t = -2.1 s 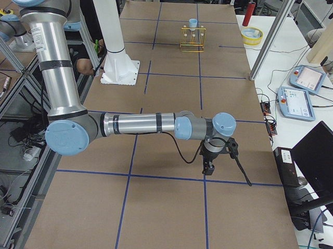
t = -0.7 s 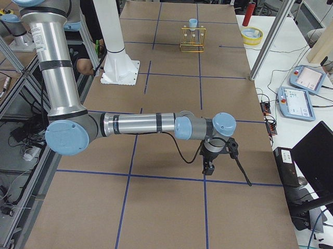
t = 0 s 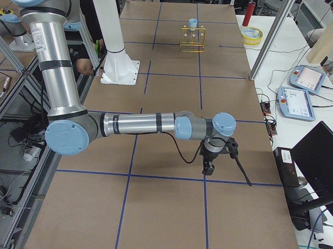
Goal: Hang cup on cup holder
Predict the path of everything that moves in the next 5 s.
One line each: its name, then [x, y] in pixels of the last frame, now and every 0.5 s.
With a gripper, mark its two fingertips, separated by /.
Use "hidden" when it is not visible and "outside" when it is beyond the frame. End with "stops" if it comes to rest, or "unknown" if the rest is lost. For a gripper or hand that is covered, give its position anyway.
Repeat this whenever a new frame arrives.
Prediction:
robot's left gripper: outside/[190, 4] [186, 6]/[187, 11] [183, 15]/[185, 20] [181, 20]/[184, 25] [183, 22]/[186, 27] [186, 21]/[189, 26] [188, 22]/[191, 27] [189, 24]/[192, 29] stops

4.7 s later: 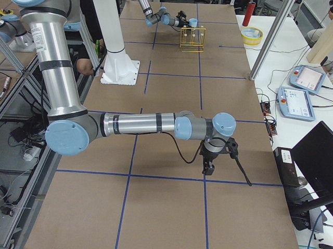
light blue cup: [193, 24] [193, 24] [193, 24] [195, 22] [197, 16] [198, 7] [198, 0] hidden [191, 2] [190, 2] [188, 3]
robot's left gripper: [189, 25]/[193, 30] [190, 25]/[194, 30] [191, 24]/[195, 29] [193, 24]/[196, 27] [200, 16]/[203, 19] [203, 4]/[205, 5] [199, 1]/outside [196, 2]/outside [192, 7]/outside [190, 9]/[193, 1] [188, 11]/[191, 2]

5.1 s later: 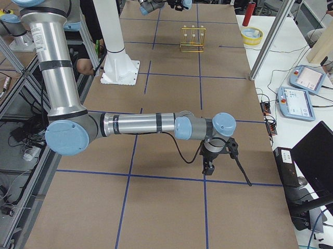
light blue cup: [187, 4] [186, 6] [186, 10] [187, 13] [186, 16] [185, 19] [185, 21] [185, 22] [185, 26] [185, 30] [185, 31]
robot's left gripper: [188, 10]/[191, 2] [187, 11]/[190, 5] [187, 14]/[188, 8] [188, 18]/[189, 13] [188, 22]/[188, 18] [187, 24]/[188, 19] stops

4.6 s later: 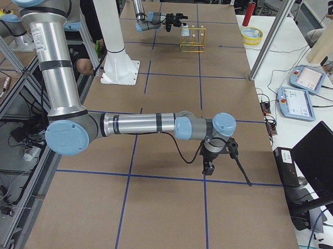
robot's left gripper: [186, 26]/[187, 20] [186, 25]/[188, 19] [187, 21]/[189, 12] [191, 16]/[195, 4] [196, 11]/outside [201, 6]/outside outside outside outside outside outside

